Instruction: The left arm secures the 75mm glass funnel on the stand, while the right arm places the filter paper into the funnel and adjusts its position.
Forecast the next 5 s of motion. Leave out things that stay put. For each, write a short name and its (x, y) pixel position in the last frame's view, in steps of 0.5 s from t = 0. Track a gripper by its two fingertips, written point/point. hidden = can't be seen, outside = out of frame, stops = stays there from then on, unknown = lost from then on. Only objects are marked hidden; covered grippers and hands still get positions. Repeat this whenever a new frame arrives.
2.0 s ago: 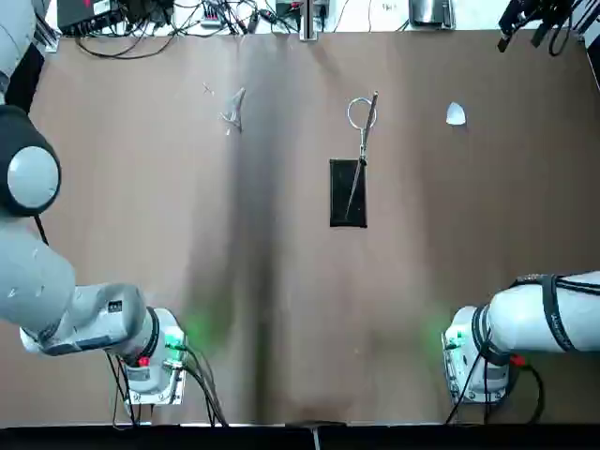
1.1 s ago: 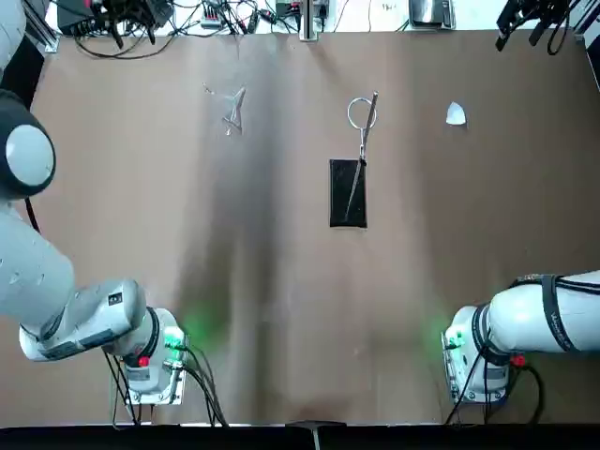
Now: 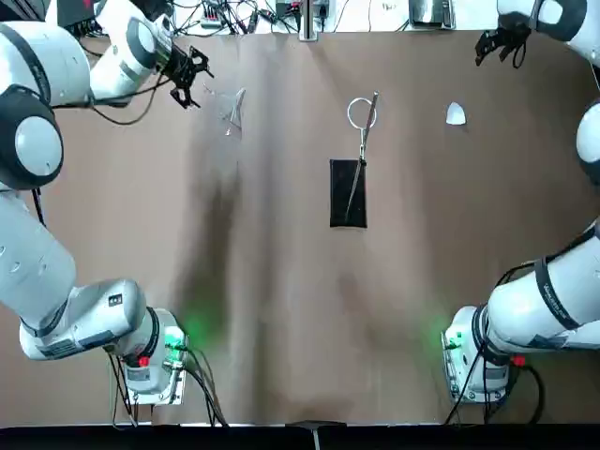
clear glass funnel: (233, 110) (233, 110) (233, 110) (233, 110) (233, 110) (233, 108) (234, 106) (235, 104) (234, 96) (232, 79) (235, 71)
white folded filter paper: (456, 114) (456, 114) (456, 114) (456, 114) (456, 114) (456, 114) (456, 114) (456, 115) (459, 112) (467, 104) (475, 94)
left gripper: (213, 77)/(200, 107) (223, 81)/(219, 113) (225, 80)/(221, 112) (232, 80)/(228, 108) (233, 84)/(231, 103) (232, 87)/(231, 100) (232, 89)/(231, 97) (231, 90)/(230, 95) (230, 86)/(229, 89) (229, 73)/(227, 76) (230, 62)/(228, 66)
right gripper: (477, 65)/(502, 60) (470, 83)/(493, 77) (463, 105)/(483, 100) (461, 114)/(478, 108) (459, 118)/(473, 114) (456, 118)/(468, 114) (458, 118)/(465, 115) (460, 118)/(463, 116) (464, 115)/(466, 113) (472, 106)/(474, 104) (480, 96)/(483, 95)

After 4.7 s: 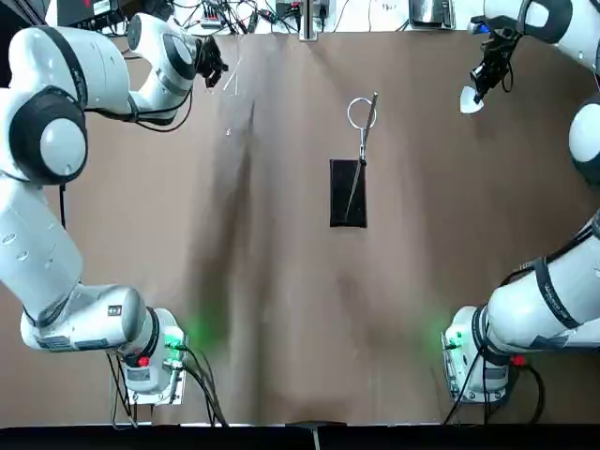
clear glass funnel: (231, 71) (239, 71) (244, 73) (247, 72) (248, 71) (249, 73) (252, 74) (252, 75) (252, 80) (256, 78) (263, 74)
white folded filter paper: (471, 100) (479, 89) (484, 83) stops
left gripper: (228, 67)/(226, 70) (232, 58)/(230, 61) (235, 55)/(232, 59) (241, 54)/(238, 57) (241, 49)/(238, 53) (242, 49)/(239, 53) (246, 51)/(243, 54) (246, 53)/(243, 57) (245, 58)/(242, 61) (248, 58)/(245, 61) (253, 56)/(251, 59)
right gripper: (475, 102)/(478, 100) (484, 91)/(487, 89) (488, 85)/(491, 84) stops

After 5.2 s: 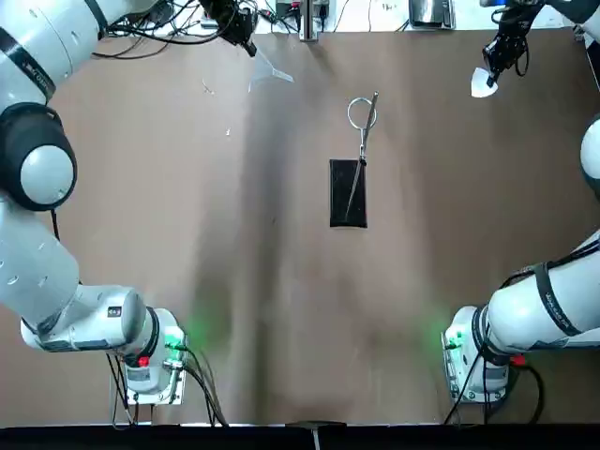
clear glass funnel: (265, 71) (282, 61) (307, 40) (324, 28) (329, 40) (338, 48) (349, 54) (357, 63) (364, 72) (366, 75) (366, 80)
left gripper: (255, 53)/(252, 56) (272, 48)/(269, 51) (293, 29)/(290, 32) (309, 19)/(306, 23) (316, 28)/(313, 31) (325, 35)/(322, 39) (336, 41)/(334, 44) (344, 50)/(341, 54) (351, 62)/(348, 66) (354, 64)/(351, 68) (354, 68)/(352, 72)

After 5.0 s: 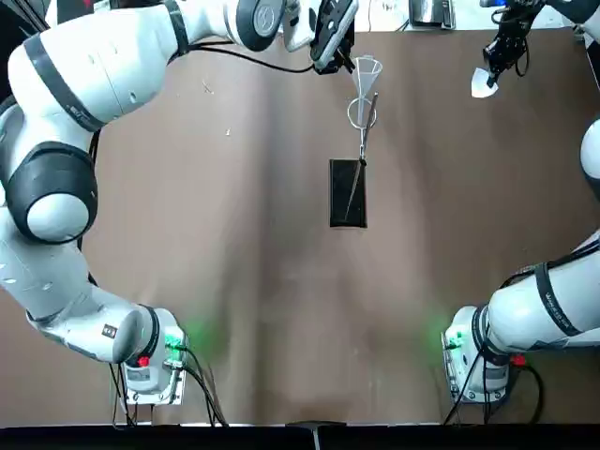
clear glass funnel: (366, 80) (365, 90) (364, 100) (364, 105) stops
white folded filter paper: (484, 83) (484, 83) (481, 84) (462, 84) (425, 83) (396, 90) (373, 99) (363, 107) stops
left gripper: (354, 68)/(352, 72) (356, 77)/(353, 81) (356, 87)/(353, 91) (358, 90)/(353, 98) (356, 85)/(346, 102) (342, 71)/(327, 102) (317, 58)/(306, 95) (290, 52)/(289, 84) (267, 51)/(274, 75) (240, 49)/(254, 69) (203, 52)/(227, 64)
right gripper: (488, 86)/(491, 85) (488, 86)/(491, 85) (486, 87)/(489, 86) (468, 88)/(471, 87) (433, 88)/(436, 87) (404, 95)/(406, 94) (381, 104)/(383, 104) (368, 111)/(374, 113) (371, 108)/(382, 112) (388, 91)/(401, 95) (415, 74)/(430, 78)

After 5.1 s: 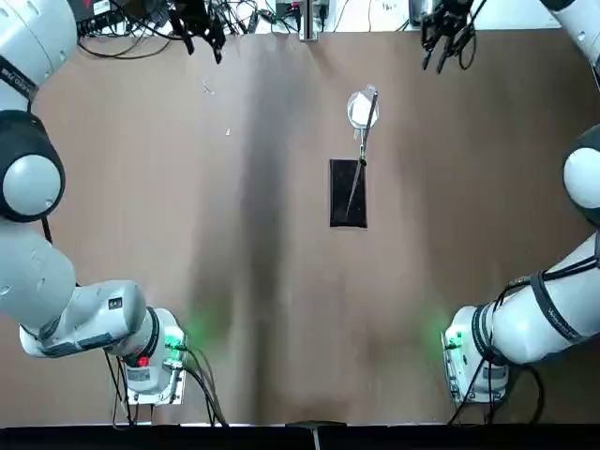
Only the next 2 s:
left gripper: (191, 53)/(219, 63) (160, 55)/(193, 61) (142, 53)/(177, 59) (130, 55)/(166, 59) (120, 58)/(157, 61)
right gripper: (424, 69)/(439, 73) (480, 46)/(496, 48) (479, 43)/(505, 44) (484, 41)/(515, 40) (492, 37)/(526, 35)

